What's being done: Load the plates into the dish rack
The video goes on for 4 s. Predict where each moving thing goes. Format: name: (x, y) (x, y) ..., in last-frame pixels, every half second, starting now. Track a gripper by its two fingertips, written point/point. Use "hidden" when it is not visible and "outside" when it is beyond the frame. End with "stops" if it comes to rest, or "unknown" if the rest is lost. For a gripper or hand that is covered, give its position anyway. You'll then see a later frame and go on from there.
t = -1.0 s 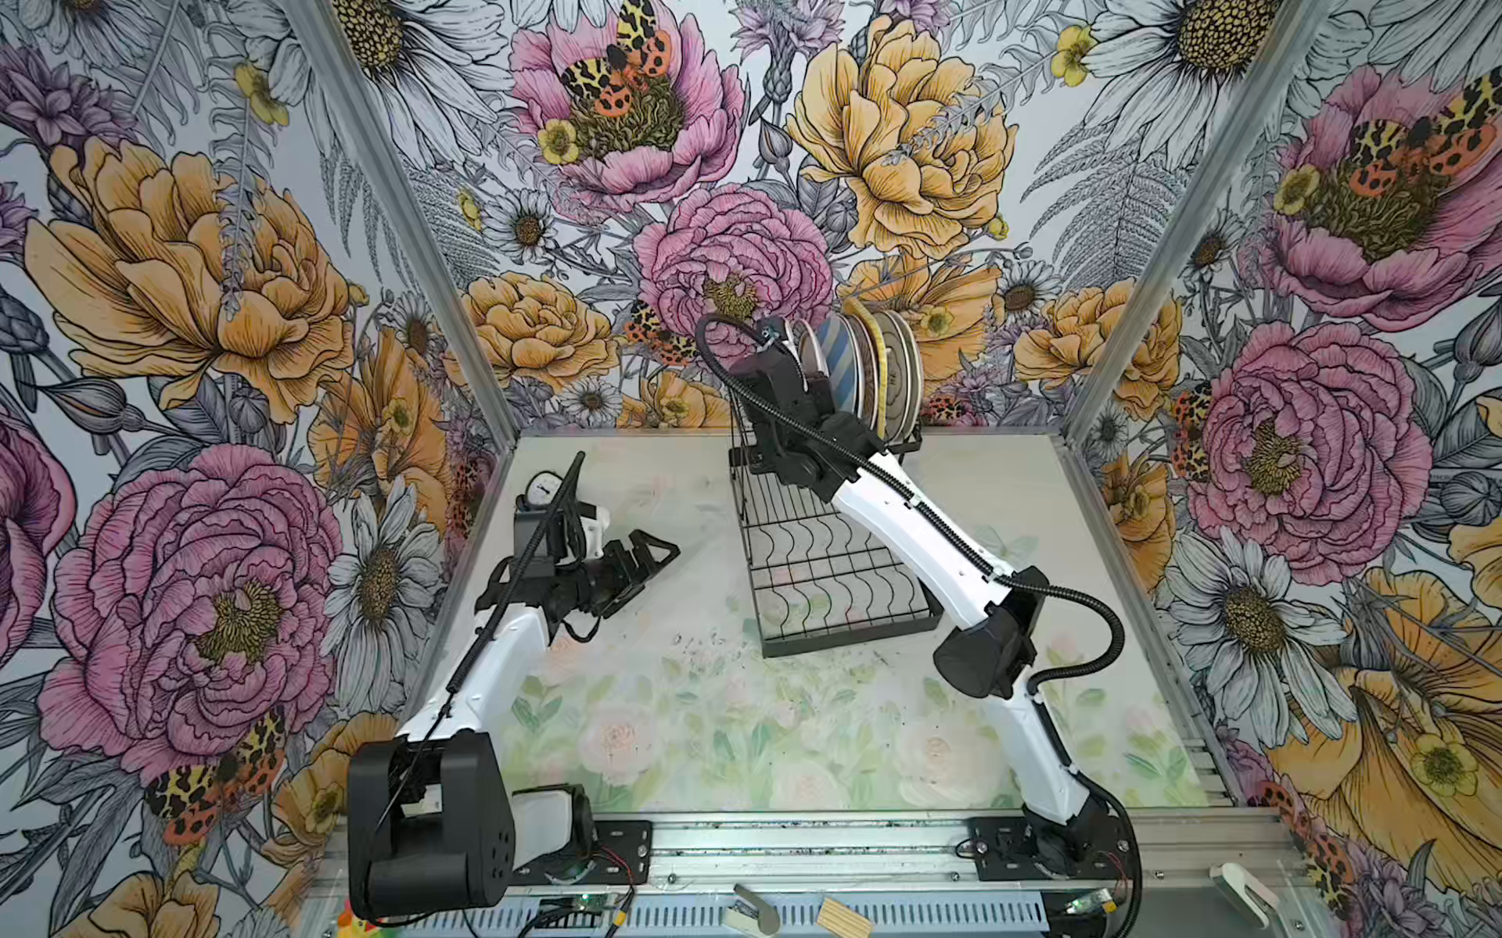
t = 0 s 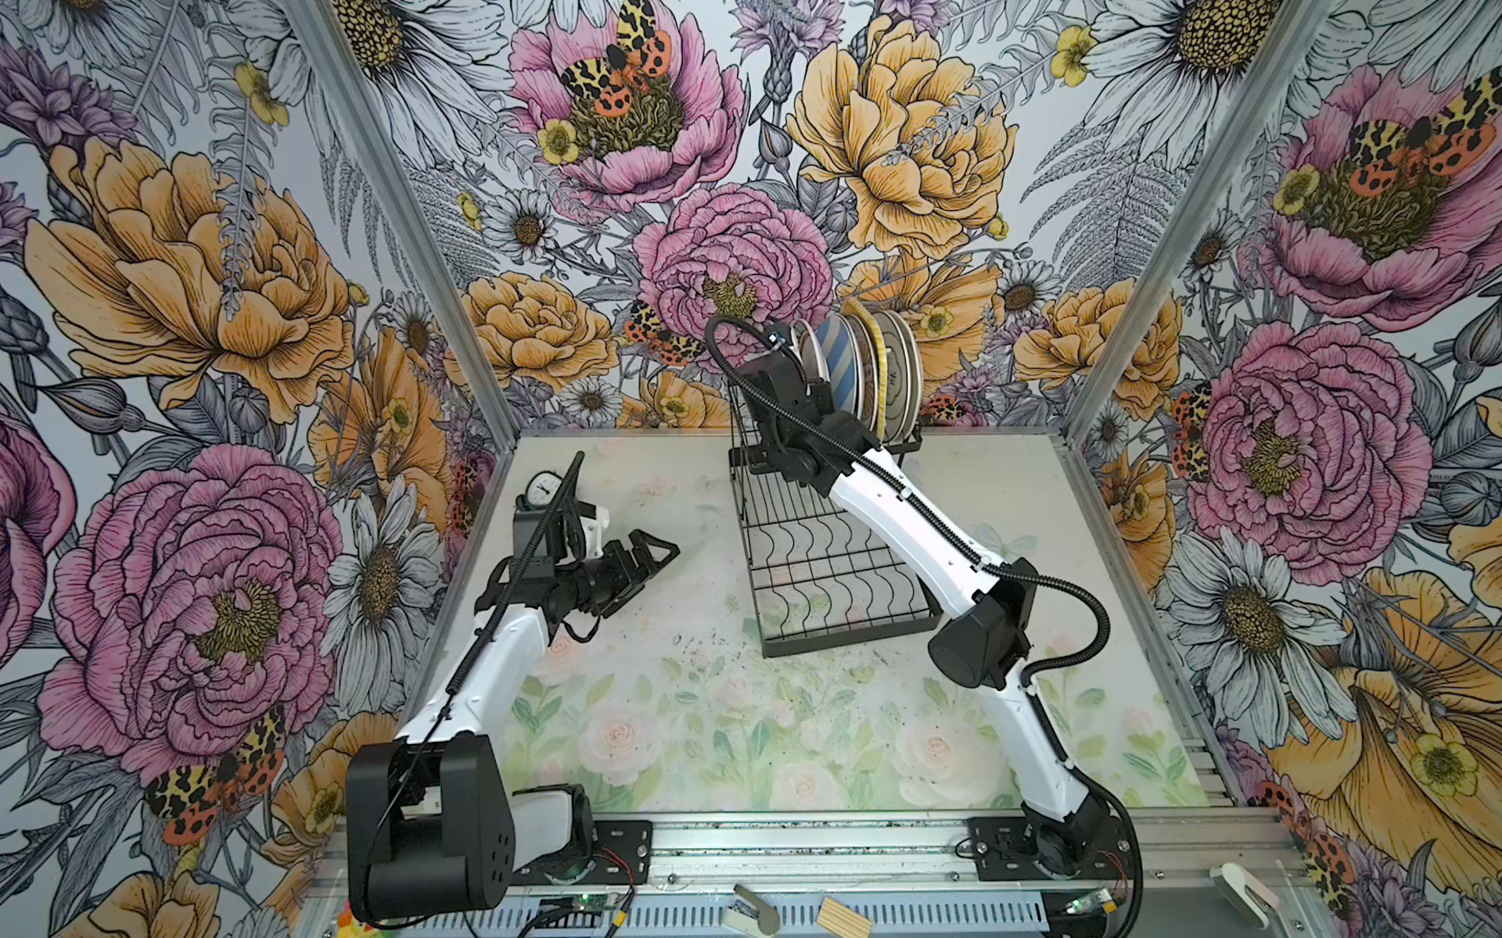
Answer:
left gripper: (636, 532)/(681, 549) (634, 530)/(678, 549) (627, 525)/(671, 539) (612, 530)/(651, 536) (603, 551)/(631, 549) stops
right gripper: (772, 368)/(793, 361) (772, 368)/(796, 361) (791, 410)/(814, 401) (861, 487)/(887, 481) (953, 528)/(979, 525) (981, 535)/(1004, 539) (973, 535)/(997, 545) stops

